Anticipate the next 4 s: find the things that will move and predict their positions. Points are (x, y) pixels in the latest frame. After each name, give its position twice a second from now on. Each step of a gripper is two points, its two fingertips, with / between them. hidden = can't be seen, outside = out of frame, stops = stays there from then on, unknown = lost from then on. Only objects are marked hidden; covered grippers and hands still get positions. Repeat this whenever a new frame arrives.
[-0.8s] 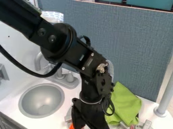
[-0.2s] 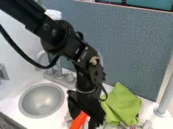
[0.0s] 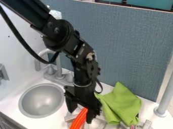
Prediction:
orange toy carrot: (79, 120) (79, 120) (79, 120) (79, 120) (81, 121) (81, 121) (85, 126) hidden hidden
black robot gripper: (71, 112)/(89, 123) (69, 116)/(86, 125) (67, 119)/(85, 127) (70, 122)/(86, 128) (74, 121)/(88, 127) (73, 124)/(85, 128) (77, 128)/(89, 128) outside outside

